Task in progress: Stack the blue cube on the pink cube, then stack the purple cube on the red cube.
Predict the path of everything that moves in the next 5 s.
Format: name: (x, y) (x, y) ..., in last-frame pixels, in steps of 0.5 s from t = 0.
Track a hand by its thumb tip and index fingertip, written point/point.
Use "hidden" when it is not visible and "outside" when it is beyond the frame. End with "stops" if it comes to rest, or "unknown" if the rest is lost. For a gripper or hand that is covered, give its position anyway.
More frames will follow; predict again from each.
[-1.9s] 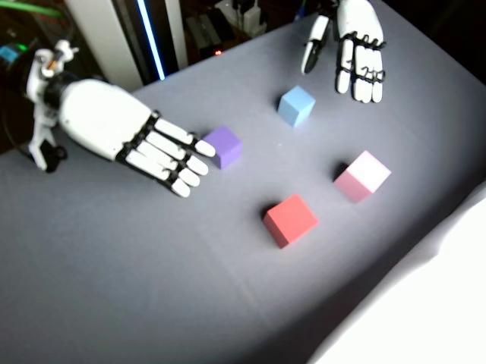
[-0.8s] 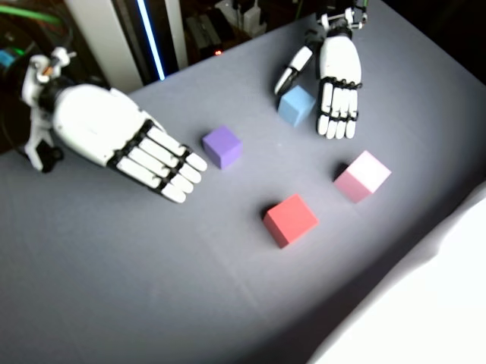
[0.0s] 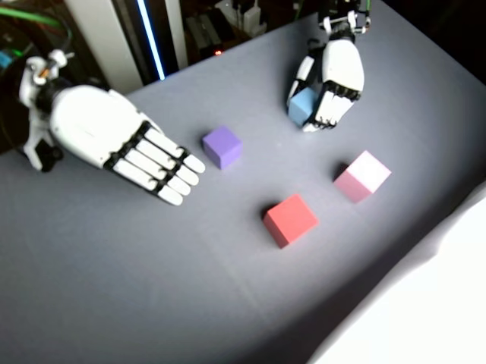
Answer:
light blue cube: (305, 107) (346, 123) (372, 142) (378, 151) (380, 161) stops
purple cube: (222, 147) (222, 147) (222, 147) (222, 147) (222, 147) (222, 147) (222, 147) (222, 147) hidden hidden (262, 173)
left robot hand: (166, 141)/(204, 170) (166, 141)/(204, 170) (164, 143)/(203, 172) (165, 143)/(203, 172) (166, 143)/(204, 171) (167, 141)/(205, 168) (178, 132)/(221, 151) (199, 141)/(240, 152) (207, 144)/(241, 153) (225, 152)/(257, 161) (251, 166)/(286, 176)
right robot hand: (289, 105)/(305, 130) (326, 123)/(351, 148) (349, 143)/(378, 168) (354, 151)/(384, 178) (357, 153)/(400, 190) (339, 131)/(417, 168) (333, 79)/(405, 98) (349, 66)/(403, 69) (355, 58)/(414, 56) (358, 52)/(420, 49) (359, 51)/(420, 48)

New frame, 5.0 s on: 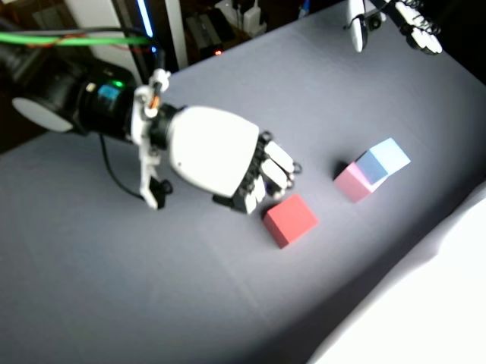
purple cube: (262, 173) hidden hidden hidden (303, 207) hidden hidden hidden hidden hidden hidden
left robot hand: (249, 165)/(284, 174) (269, 182)/(303, 196) (285, 196)/(319, 214) (286, 197)/(332, 222) (287, 194)/(349, 226) (286, 185)/(349, 207) (284, 176)/(349, 188) (284, 167)/(349, 173) (289, 159)/(347, 175) (289, 158)/(336, 173) (287, 159)/(323, 170)

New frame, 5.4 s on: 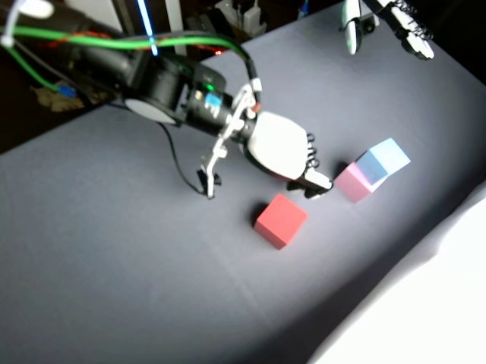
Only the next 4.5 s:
purple cube: hidden hidden hidden hidden hidden hidden (286, 210) (291, 218) stops
left robot hand: (286, 160)/(312, 168) (280, 162)/(314, 175) (273, 168)/(311, 180) (268, 178)/(308, 192) (269, 189)/(306, 207) (270, 197)/(306, 220) (270, 201)/(309, 227) (270, 201)/(329, 237) (262, 198)/(324, 231) (221, 171)/(278, 195)

